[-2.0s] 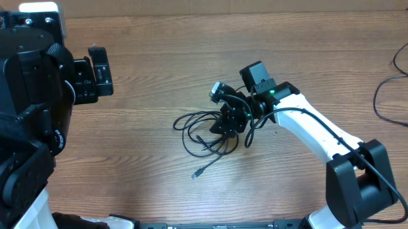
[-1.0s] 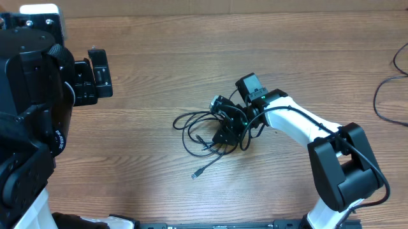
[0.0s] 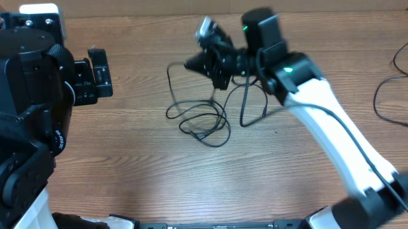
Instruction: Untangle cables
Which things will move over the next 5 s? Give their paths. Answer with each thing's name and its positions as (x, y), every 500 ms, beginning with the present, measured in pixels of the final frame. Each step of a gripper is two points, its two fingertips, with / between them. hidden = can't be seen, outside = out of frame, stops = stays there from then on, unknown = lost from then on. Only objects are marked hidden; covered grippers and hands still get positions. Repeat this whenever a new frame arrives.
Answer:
black cable with black plugs: (196, 99) (222, 54) (259, 55) (260, 62) (264, 68) (354, 62) hidden (398, 83) (390, 87) stops
black cable with silver plug: (201, 122) (198, 111) (201, 119) (209, 127) stops
plain black cable: (392, 86) hidden (392, 86) (392, 86) hidden (392, 86) (395, 82) (397, 76) stops
robot's left gripper: (31, 59)/(94, 53) (43, 52)/(103, 48) (44, 49)/(104, 46) (48, 49)/(107, 46) (48, 52)/(108, 49) (48, 52)/(108, 49) (48, 52)/(108, 49) (50, 54)/(109, 51) stops
robot's right gripper: (187, 61)/(187, 61) outside outside outside outside outside outside outside outside outside outside

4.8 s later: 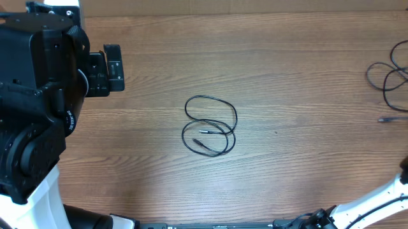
black cable with silver plug: (210, 127) (210, 127) (210, 127) (210, 127) (207, 131) (204, 138) (187, 100) (250, 67) (336, 53) (325, 56) (356, 89)
robot's right gripper: outside outside (353, 9)/outside (220, 108)/(234, 84) (190, 134)/(198, 111) (195, 126)/(195, 126) (184, 104)/(184, 104) outside outside outside outside

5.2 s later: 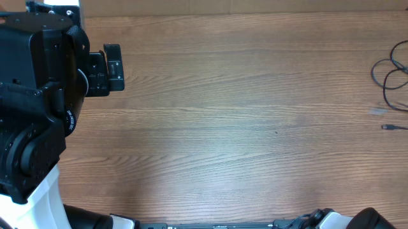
black cable with silver plug: (389, 108) hidden hidden hidden (396, 115) (396, 119) (395, 119) (396, 121) stops
robot's left gripper: (51, 53)/(110, 51) (51, 54)/(110, 52) (59, 53)/(117, 52) (70, 50)/(125, 50) (70, 50)/(125, 50) (70, 50)/(125, 50) (72, 50)/(127, 50) (72, 49)/(127, 51) outside outside outside/(29, 45)
robot's right gripper: outside outside outside outside outside outside outside outside (369, 1)/outside (289, 51)/(327, 4) outside

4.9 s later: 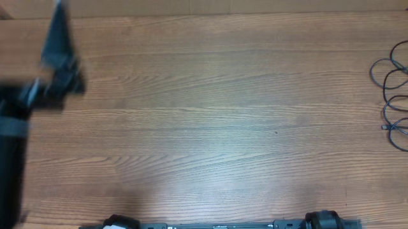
robot's left gripper: outside/(53, 10) outside outside/(10, 149) outside/(21, 148) outside/(14, 148) outside/(11, 148) outside/(10, 148) outside/(9, 148) outside/(11, 148) outside/(53, 153) (42, 123)/(103, 129)
robot's right gripper: (364, 208)/outside outside outside outside (393, 179)/outside (319, 122)/(365, 119) (297, 124)/(334, 121) (289, 130)/(323, 128) stops

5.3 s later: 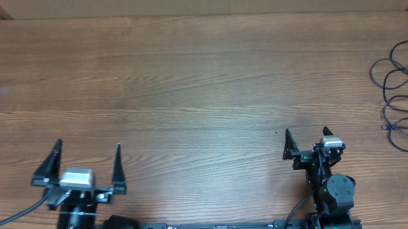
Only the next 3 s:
robot's left gripper: (61, 139)/(116, 144) (104, 128)/(145, 134) (109, 127)/(147, 131) (104, 133)/(140, 134) stops

